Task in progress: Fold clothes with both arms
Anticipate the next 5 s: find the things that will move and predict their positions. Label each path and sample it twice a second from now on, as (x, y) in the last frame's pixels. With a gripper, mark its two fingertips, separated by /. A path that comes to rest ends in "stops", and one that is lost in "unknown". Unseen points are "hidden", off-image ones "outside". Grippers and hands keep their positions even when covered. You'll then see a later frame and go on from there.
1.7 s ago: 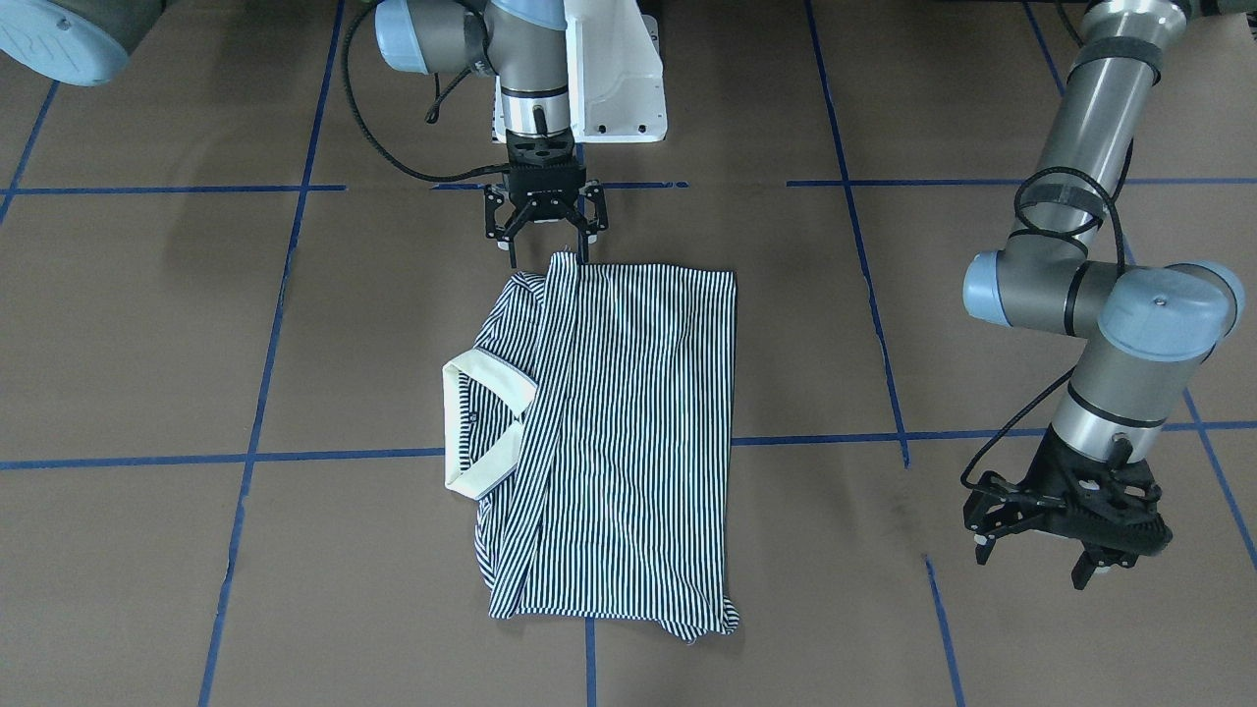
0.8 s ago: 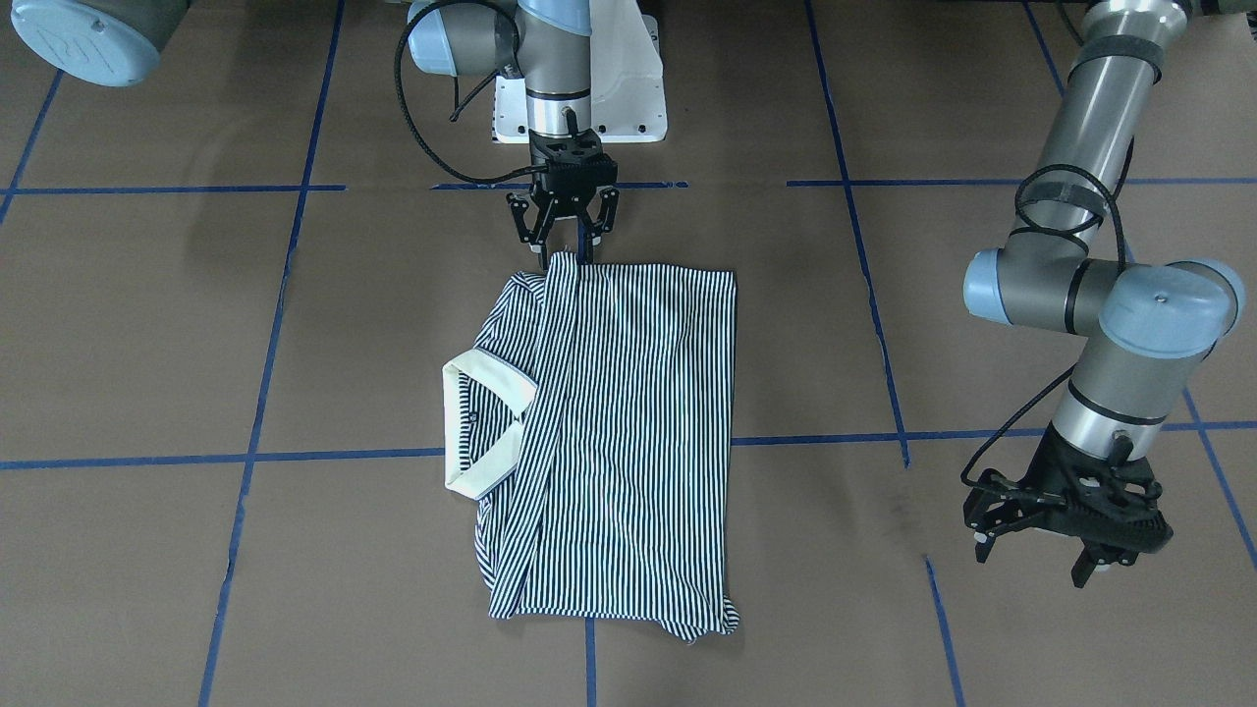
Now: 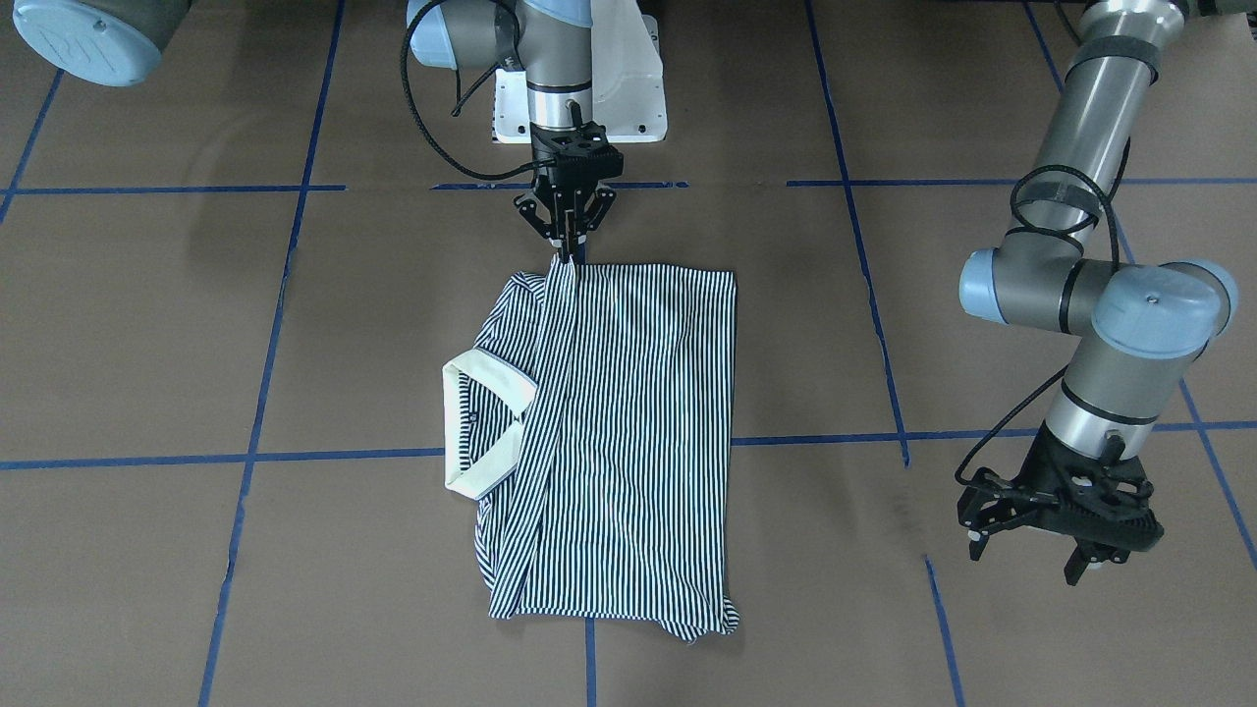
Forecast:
striped shirt with white collar: (603, 446) (603, 444) (600, 439) (594, 431) (588, 423) stops
robot's left gripper: (1065, 579)/(976, 555) (1055, 576)/(968, 552) (1054, 576)/(966, 552) (1052, 575)/(965, 551) (1052, 575)/(965, 551) (1049, 568)/(962, 544) stops
robot's right gripper: (574, 260)/(566, 262) (552, 263)/(550, 264) (484, 256)/(482, 256) (480, 246)/(462, 247) (483, 230)/(421, 234) (518, 271)/(449, 278) (522, 271)/(470, 277) (513, 268)/(491, 272) (507, 270)/(490, 273) (496, 271)/(496, 271) (469, 276)/(469, 276)

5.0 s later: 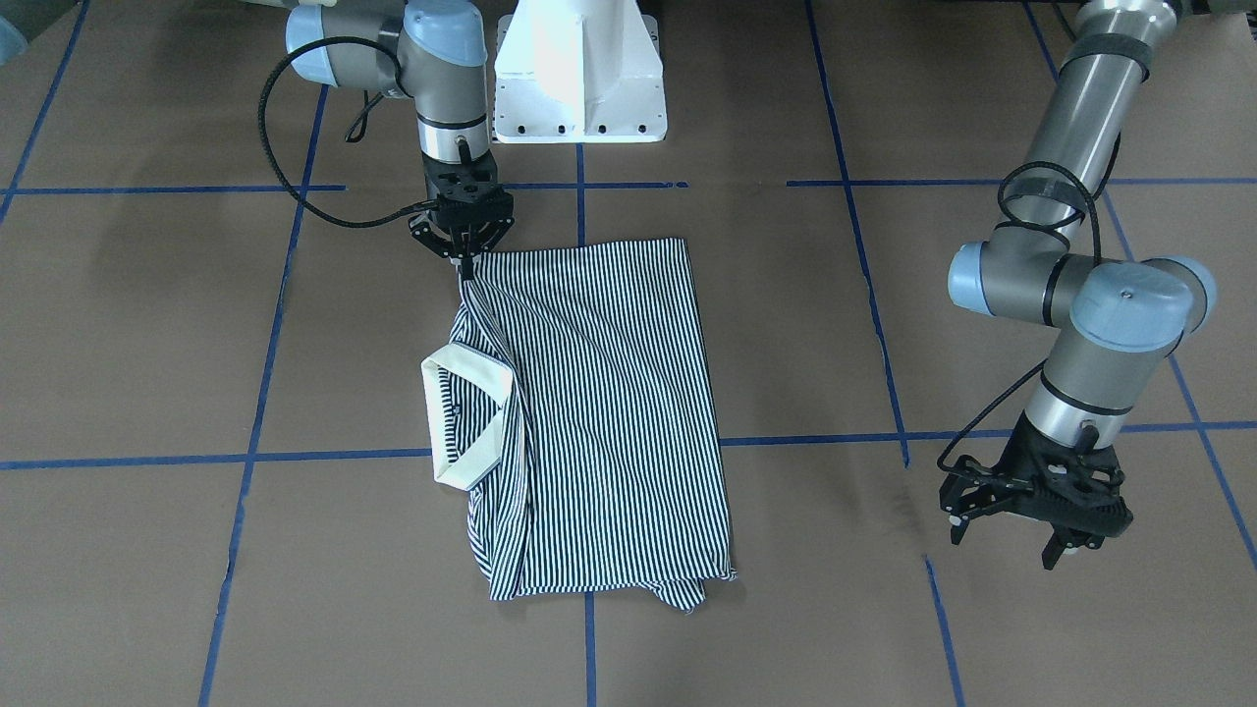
robot's right gripper: (469, 276)/(469, 276) (458, 272)/(458, 272) (484, 265)/(442, 269) (512, 322)/(441, 326) (535, 373)/(463, 375) (517, 386)/(446, 389) (461, 405)/(388, 409) (433, 413)/(357, 419) (487, 410)/(409, 416) (505, 436)/(430, 440) (505, 443)/(432, 446)

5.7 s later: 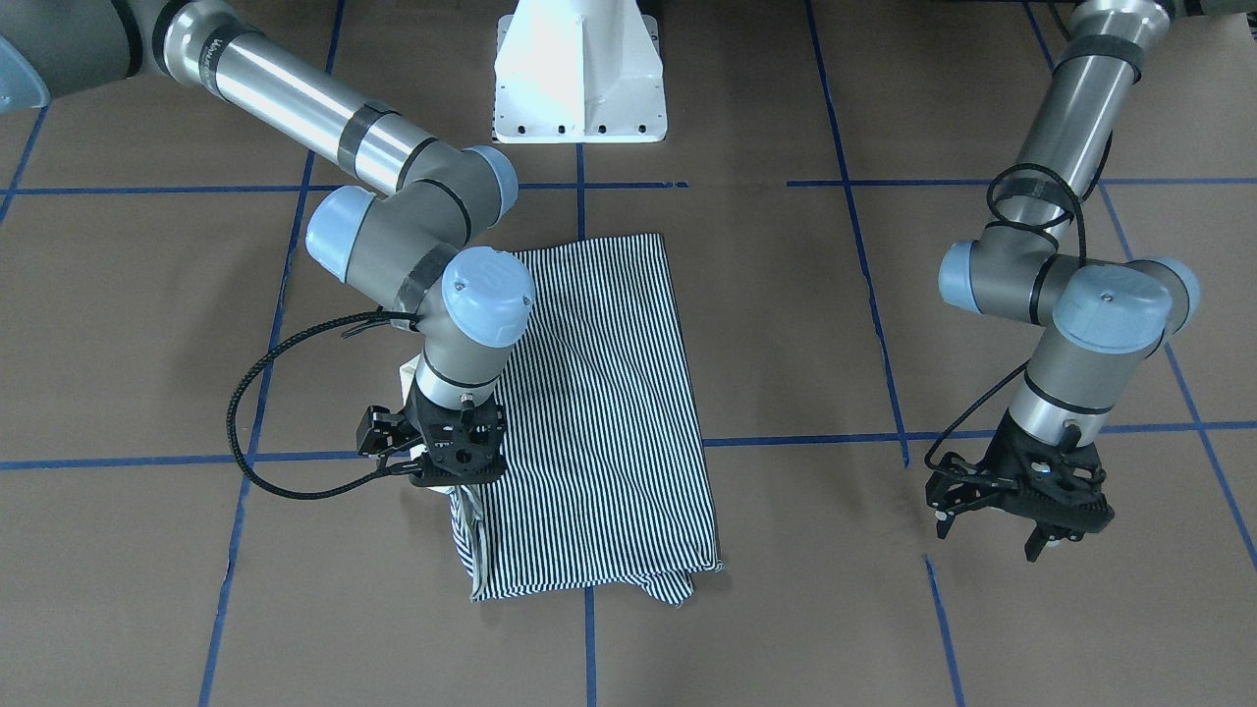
striped shirt with white collar: (570, 418) (538, 433) stops
robot's left gripper: (1025, 555)/(942, 534) (1024, 555)/(941, 534) (1008, 550)/(926, 526) (928, 485)/(853, 460) (774, 306)/(715, 281) (681, 249)/(651, 244) (654, 256)/(630, 257) (643, 253)/(619, 253) stops
robot's right gripper: (460, 460)/(385, 463) (387, 479)/(308, 484) (400, 452)/(313, 463) (379, 383)/(300, 394) (314, 329)/(261, 336) (336, 319)/(292, 313) (355, 318)/(309, 310) stops

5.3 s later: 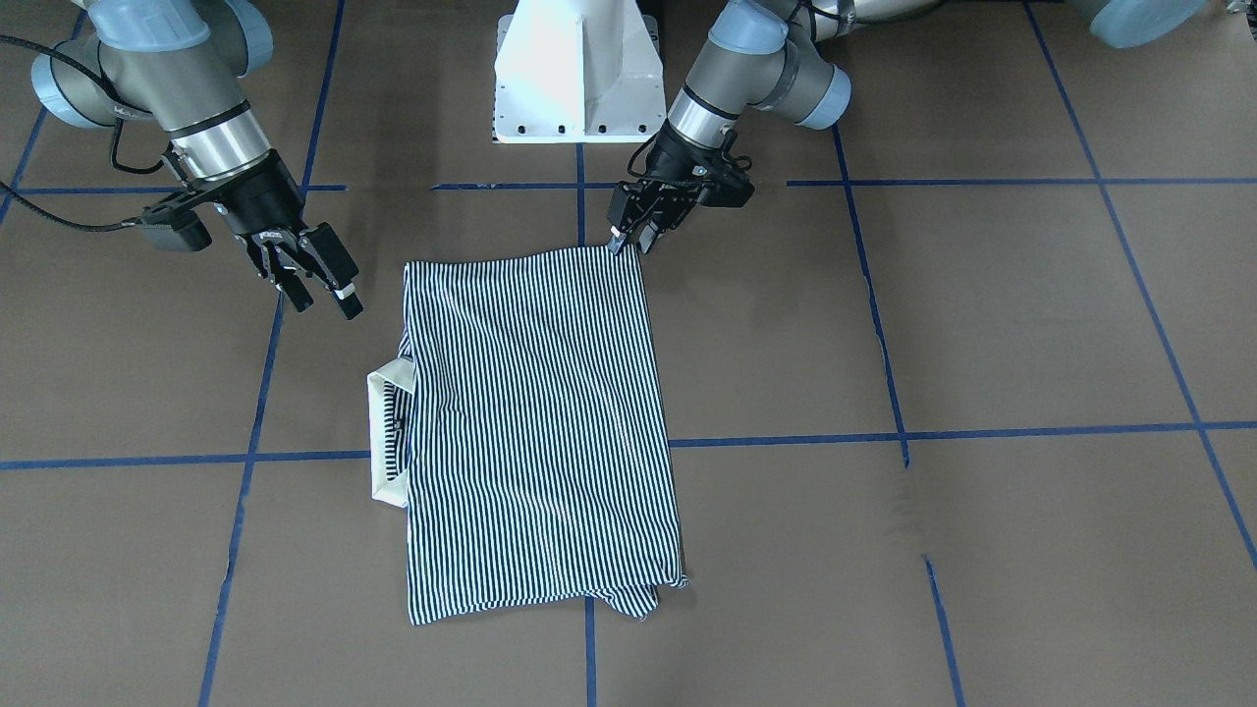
robot's left gripper: (639, 252)/(613, 253) (640, 254)/(614, 255) (635, 254)/(611, 255) (630, 254)/(612, 255) (621, 255)/(621, 255) (621, 255)/(620, 255) (617, 251)/(616, 251) stops
robot's right gripper: (355, 316)/(310, 309) (355, 316)/(309, 309) (354, 317)/(309, 310) (354, 317)/(308, 309) (357, 314)/(312, 308) (408, 289)/(368, 279) (470, 272)/(429, 255) (473, 284)/(435, 265) stops

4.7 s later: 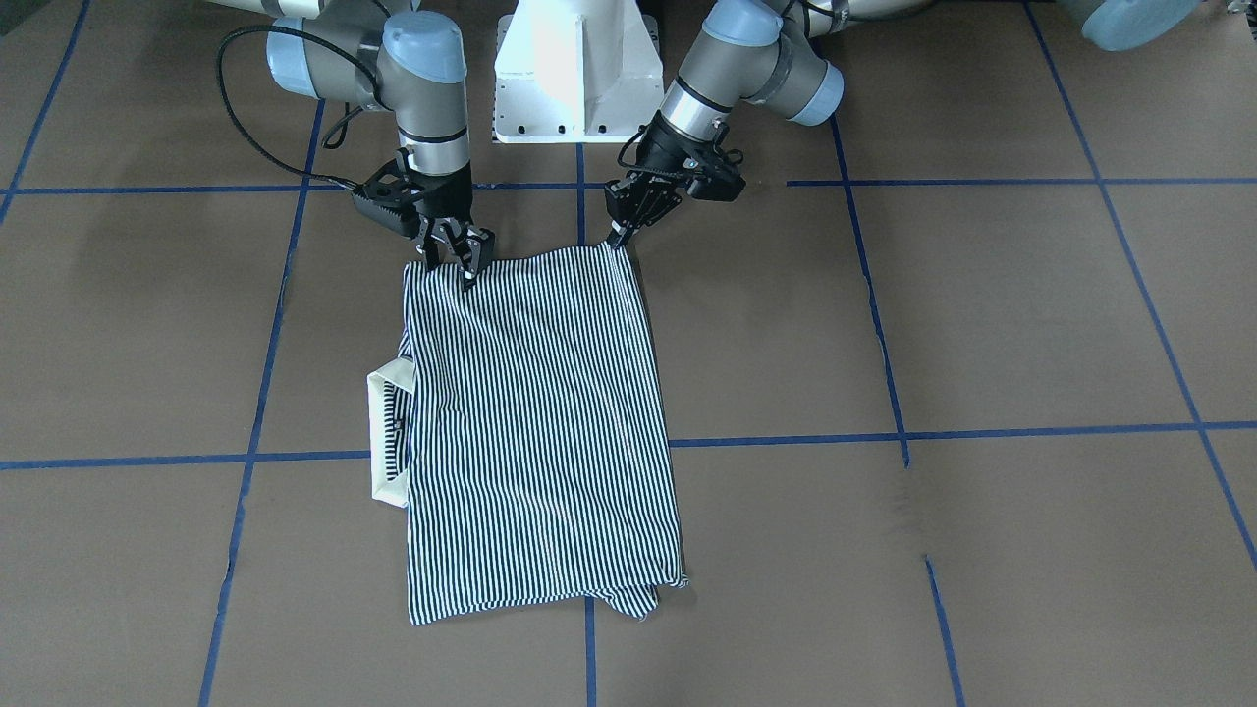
robot's right gripper: (469, 287)/(435, 269) (467, 290)/(442, 277) (455, 288)/(455, 288) (451, 300)/(423, 286) (466, 300)/(411, 275) (464, 301)/(413, 277) (463, 302)/(416, 280) (460, 301)/(424, 284) (462, 299)/(426, 282) (459, 297)/(431, 284) (449, 292)/(449, 292)

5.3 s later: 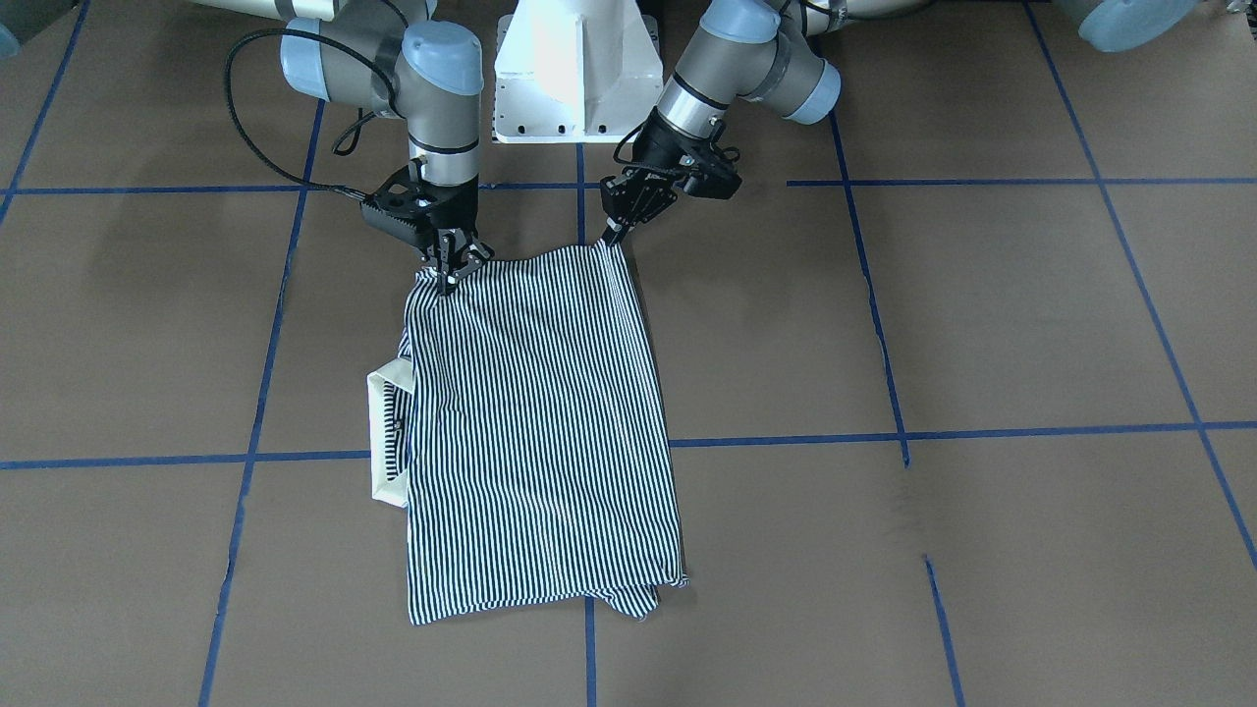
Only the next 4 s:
striped shirt with white collar: (534, 434) (534, 434) (534, 434) (534, 434) (534, 433) (534, 432) (539, 389) (547, 330) (552, 285)
robot's left gripper: (609, 245)/(608, 245) (609, 245)/(608, 245) (609, 245)/(608, 245) (609, 245)/(608, 245) (609, 245)/(608, 245) (609, 245)/(608, 245) (608, 242)/(607, 242) (602, 168)/(601, 168) (621, 80)/(619, 80)
robot's right gripper: (449, 292)/(448, 291) (455, 296)/(430, 285) (461, 298)/(424, 281) (461, 297)/(425, 281) (458, 299)/(426, 283) (453, 297)/(433, 288) (453, 293)/(449, 292) (462, 240)/(458, 239) (460, 146)/(456, 144)

